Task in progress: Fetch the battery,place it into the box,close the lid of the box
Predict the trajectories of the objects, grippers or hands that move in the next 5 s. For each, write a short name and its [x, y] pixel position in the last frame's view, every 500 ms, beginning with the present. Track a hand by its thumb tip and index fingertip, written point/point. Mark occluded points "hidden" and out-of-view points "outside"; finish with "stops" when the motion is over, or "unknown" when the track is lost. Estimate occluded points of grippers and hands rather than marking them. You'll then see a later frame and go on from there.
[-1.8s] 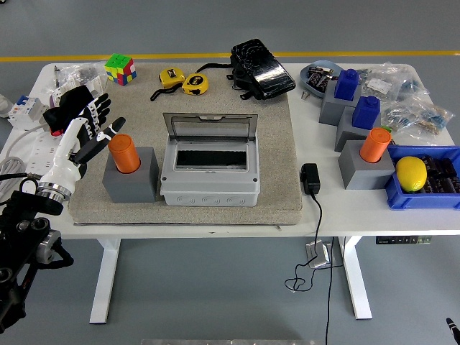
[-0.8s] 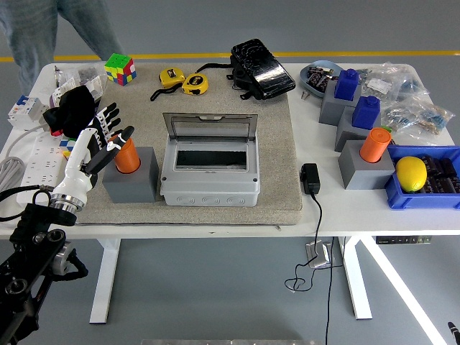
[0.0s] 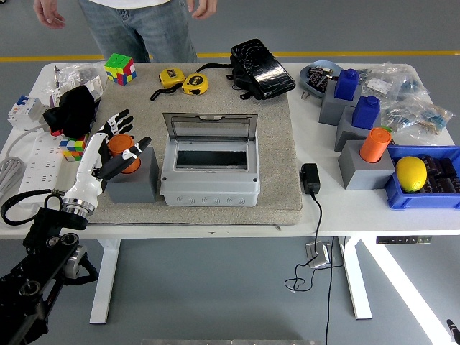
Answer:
orange cylindrical battery: [125, 155] [126, 155] [126, 155] [126, 156] [125, 156] [124, 157] [123, 158] [122, 159] [121, 161] [119, 161] [117, 160]
left robot hand: [149, 139]/[127, 111] [155, 145]/[129, 114] [156, 147]/[135, 118] [158, 154]/[136, 122] [157, 158]/[137, 125] [156, 158]/[138, 133] [155, 156]/[138, 135] [156, 155]/[137, 137] [154, 154]/[135, 141] [153, 152]/[131, 146] [150, 146]/[128, 144]
human hand on the left: [55, 21]/[63, 25] outside [149, 17]/[153, 19] [147, 21]/[152, 24] stops
human hand on the right: [190, 9]/[195, 17] [208, 123]/[227, 127] [211, 133]/[229, 134] stops

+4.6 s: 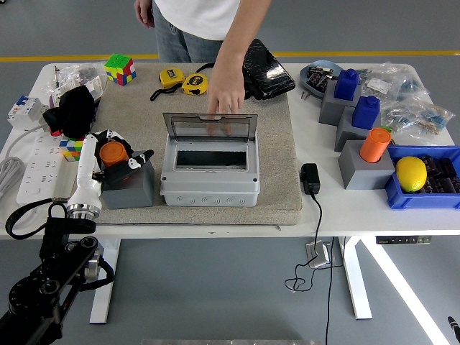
orange cylindrical battery: [119, 161] [116, 159] [114, 156] [105, 141] [100, 127] [118, 138] [147, 154] [166, 154] [191, 152] [218, 151] [219, 148]
left robot hand: [152, 152]/[130, 147] [149, 145]/[127, 144] [147, 138]/[124, 139] [143, 124]/[120, 124] [144, 121]/[121, 114] [164, 145]/[144, 129] [191, 165]/[172, 144] [210, 165]/[191, 145] [235, 166]/[217, 145] [261, 169]/[245, 144] [260, 165]/[245, 142]
right robot hand: [450, 318]/[459, 344] [449, 317]/[458, 344] [448, 317]/[458, 344] [450, 316]/[458, 344] [453, 316]/[459, 344] [457, 315]/[459, 343] [459, 314]/[459, 343] [459, 313]/[459, 342] [459, 313]/[459, 341] [459, 311]/[459, 340] [458, 309]/[459, 337]

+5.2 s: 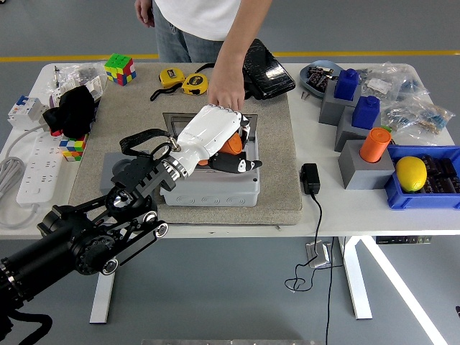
orange cylindrical battery: [219, 147] [220, 154] [222, 160] [222, 160] [217, 160] [212, 159] stops
left robot hand: [260, 163]/[244, 141] [262, 170]/[246, 147] [263, 176]/[248, 152] [263, 176]/[247, 153] [264, 178]/[253, 148] [271, 175]/[263, 130] [274, 157]/[259, 101] [270, 146]/[252, 87] [266, 145]/[249, 89] [257, 150]/[242, 102] [251, 158]/[238, 113]
human hand on the right: [211, 133]/[229, 134] [211, 133]/[229, 134] [211, 133]/[229, 134] [211, 133]/[229, 134] [211, 133]/[229, 133] [211, 130]/[228, 131] [209, 123]/[226, 126] [204, 117]/[221, 123] [204, 126]/[222, 129] [205, 129]/[223, 131] [204, 129]/[223, 131]

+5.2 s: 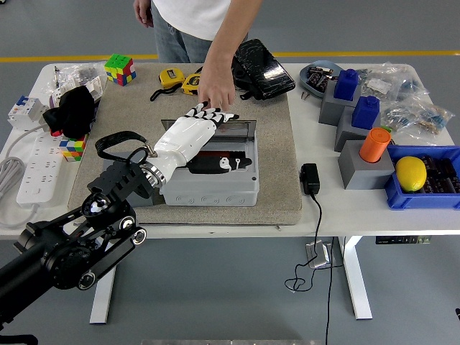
tinted transparent box lid: [209, 129] [210, 138] [211, 153] stops
left robot hand: [250, 162]/[238, 116] [250, 173]/[237, 130] [242, 173]/[228, 133] [204, 112]/[190, 74] [99, 58]/[102, 37] [35, 54]/[54, 44] [30, 68]/[50, 63] stops
human hand on the left: [145, 22]/[152, 26] [146, 22]/[152, 26] [141, 18]/[146, 22] [120, 7]/[121, 10] outside outside outside outside outside outside outside
human hand on the right: [204, 129]/[223, 131] [204, 129]/[223, 131] [192, 114]/[209, 116] [126, 54]/[131, 59] [76, 45]/[70, 50] outside outside outside outside outside outside

